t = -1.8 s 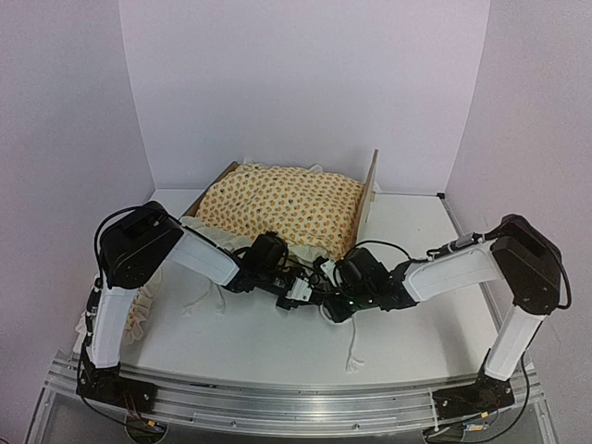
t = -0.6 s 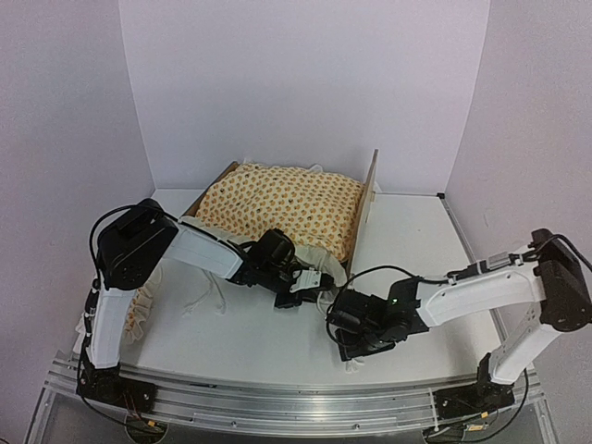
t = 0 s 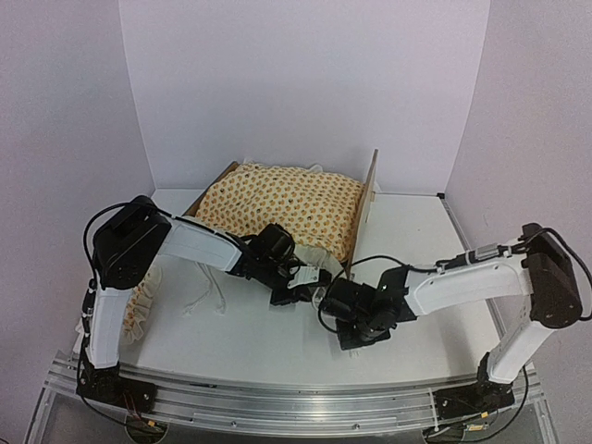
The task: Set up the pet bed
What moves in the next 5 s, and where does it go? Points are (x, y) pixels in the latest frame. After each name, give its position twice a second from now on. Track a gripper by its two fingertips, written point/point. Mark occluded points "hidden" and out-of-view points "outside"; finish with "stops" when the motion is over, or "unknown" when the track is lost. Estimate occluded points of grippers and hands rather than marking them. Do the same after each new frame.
wooden pet bed frame: (283, 228) (283, 228) (288, 224) (291, 222) (291, 222) (291, 222) (291, 223) (302, 244) (291, 253) (277, 250) (282, 254)
ruffled patterned mattress with ties: (278, 212) (278, 212) (283, 211) (285, 210) (286, 210) (286, 210) (285, 211) (295, 240) (286, 253) (273, 248) (275, 253)
robot's left gripper: (309, 298)/(309, 298) (290, 282)/(290, 283) (255, 306)/(255, 306) (255, 307)/(255, 307) (260, 324)/(245, 349) (243, 163)/(253, 188) (192, 183)/(213, 194) (191, 169)/(210, 182) (215, 195)/(229, 210) (186, 193)/(201, 202) (186, 242)/(196, 252)
robot's right gripper: (351, 336)/(351, 336) (345, 207)/(346, 207) (370, 164)/(371, 163) (380, 177)/(380, 176) (334, 318)/(355, 301) (344, 173)/(385, 177) (366, 192)/(380, 193) (405, 208)/(408, 207) (353, 173)/(358, 169) (379, 164)/(408, 161) (364, 277)/(385, 280)

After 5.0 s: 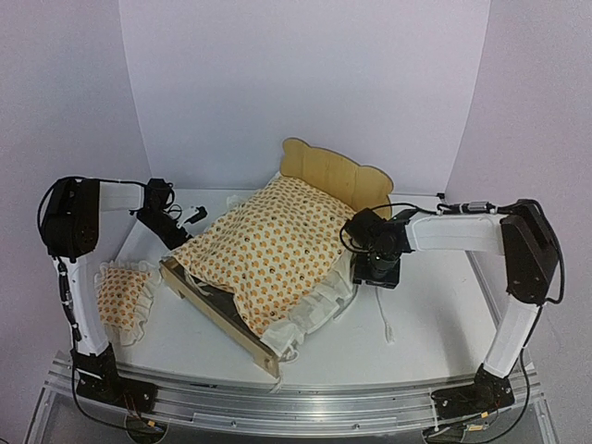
wooden pet bed frame: (282, 254) (278, 251) (295, 249) (312, 248) (329, 246) (312, 242) (294, 238) (264, 238) (259, 238) stops
ruffled patterned mattress with ties: (276, 253) (277, 249) (294, 250) (310, 252) (327, 253) (312, 249) (296, 244) (271, 243) (266, 243) stops
robot's left gripper: (188, 244)/(197, 255) (198, 253)/(204, 272) (288, 302)/(284, 325) (263, 127)/(276, 156) (262, 162)/(282, 184) (260, 165)/(273, 178) (237, 167)/(251, 178) (204, 191)/(210, 196) (237, 173)/(247, 189) (271, 228)/(278, 241) (285, 193)/(294, 213)
robot's right gripper: (359, 280)/(380, 283) (354, 250)/(377, 248) (321, 215)/(343, 215) (404, 188)/(437, 196) (425, 256)/(450, 266) (433, 263)/(456, 273) (416, 257)/(418, 258) (360, 218)/(365, 219) (362, 180)/(385, 184) (326, 237)/(351, 240) (321, 266)/(336, 268)

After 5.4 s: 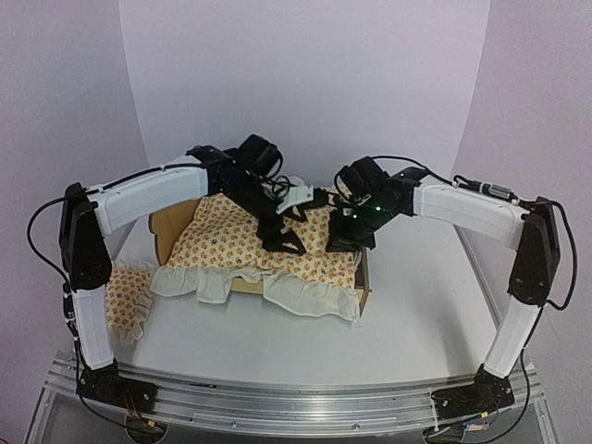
ruffled patterned mattress with ties: (265, 243) (265, 243) (264, 242) (258, 237) (248, 229) (244, 225) (244, 225) (243, 224) (243, 226) (243, 230) (243, 231)
robot's left gripper: (305, 222)/(305, 253) (338, 269)/(333, 295) (336, 278)/(335, 282) (334, 279)/(333, 279) (310, 174)/(310, 174) (311, 174)/(311, 174) (310, 174)/(310, 175) (306, 173)/(306, 174) (303, 175)/(303, 175) (303, 182)/(303, 183) (302, 192)/(302, 192)
robot's right gripper: (328, 249)/(328, 249) (377, 248)/(385, 251) (380, 260)/(390, 264) (356, 269)/(373, 274) (350, 241)/(368, 241) (320, 250)/(333, 243) (308, 235)/(310, 234) (328, 225)/(329, 225) (337, 209)/(338, 208) (308, 263)/(310, 262) (312, 272)/(325, 268)

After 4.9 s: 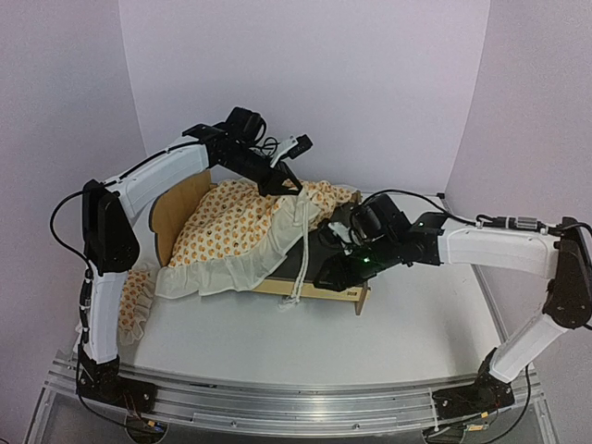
wooden pet bed frame: (259, 239) (259, 239) (259, 239) (259, 239) (259, 239) (259, 239) (259, 239) (258, 241) (258, 242) (263, 247) (267, 250)
ruffled patterned mattress with ties: (243, 231) (243, 231) (243, 231) (243, 231) (243, 231) (243, 231) (243, 232) (243, 233) (242, 234) (244, 239) (246, 243)
robot's left gripper: (302, 191)/(302, 192) (302, 191)/(303, 192) (302, 191)/(303, 192) (302, 191)/(302, 192) (302, 191)/(302, 192) (302, 191)/(302, 192) (302, 191)/(303, 192) (302, 191)/(303, 192) (300, 200)/(301, 201) (297, 220)/(297, 220) (294, 248)/(294, 248)
robot's right gripper: (314, 284)/(327, 280) (311, 252)/(322, 253) (303, 272)/(308, 273) (320, 249)/(320, 249) (333, 213)/(334, 213) (345, 234)/(346, 234) (339, 259)/(339, 259) (321, 278)/(323, 278) (311, 293)/(312, 293) (311, 303)/(317, 300) (322, 309)/(324, 308)

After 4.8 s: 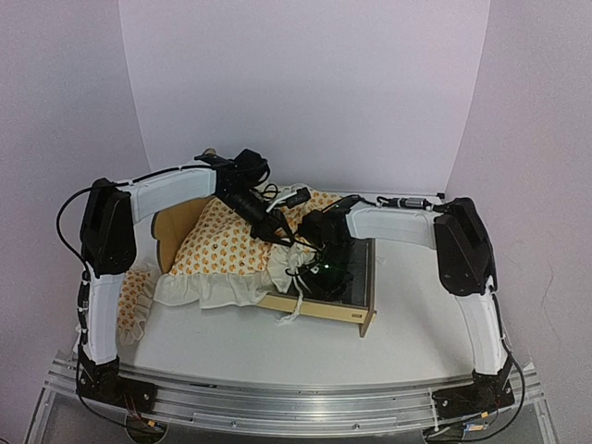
wooden pet bed frame: (266, 250) (268, 250) (269, 250) (272, 249) (277, 247) (278, 247) (278, 247) (278, 247) (279, 250) stops
ruffled patterned mattress with ties: (245, 243) (247, 243) (248, 243) (252, 241) (258, 237) (261, 237) (268, 238) (269, 238) (265, 239) stops
robot's left gripper: (294, 244)/(294, 244) (292, 240)/(289, 251) (312, 281)/(301, 299) (305, 297)/(297, 314) (301, 300)/(301, 302) (302, 300)/(301, 301) (302, 300)/(301, 301) (302, 299)/(301, 301) (302, 302)/(301, 304) stops
robot's right gripper: (320, 310)/(324, 307) (320, 311)/(327, 306) (318, 305)/(331, 299) (327, 300)/(341, 295) (333, 300)/(358, 295) (343, 294)/(368, 284) (343, 288)/(365, 283) (354, 297)/(355, 297) (330, 315)/(330, 315) (317, 314)/(329, 312) (324, 304)/(346, 299)

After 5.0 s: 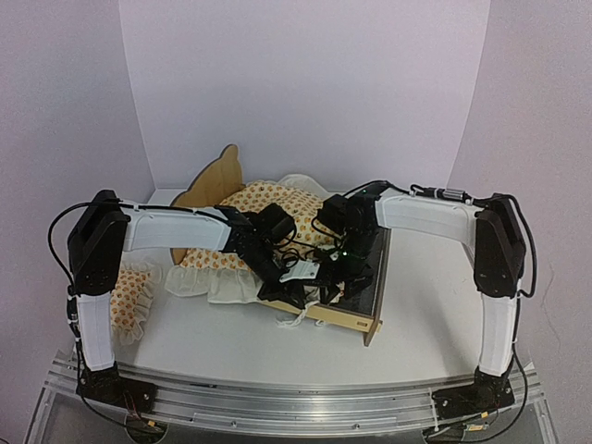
wooden pet bed frame: (282, 252) (282, 247) (282, 243) (282, 238) (282, 237) (281, 236) (275, 228) (269, 221) (270, 224) stops
ruffled patterned mattress with ties: (261, 238) (269, 235) (276, 233) (284, 231) (284, 230) (283, 229) (276, 222) (269, 217) stops
robot's left gripper: (304, 303)/(303, 305) (308, 300)/(307, 302) (316, 291)/(315, 293) (318, 283)/(318, 285) (320, 282)/(320, 284) (319, 280)/(319, 282) (312, 265)/(312, 266) (305, 260)/(305, 262) (312, 264)/(307, 281) (332, 263)/(332, 280) (311, 266)/(322, 277)
robot's right gripper: (322, 305)/(345, 299) (341, 294)/(365, 287) (354, 284)/(370, 280) (327, 322)/(347, 314) (327, 307)/(351, 300) (336, 298)/(337, 298) (344, 302)/(345, 302) (385, 281)/(385, 281) (388, 278)/(389, 278) (386, 260)/(387, 260) (379, 253)/(379, 253)

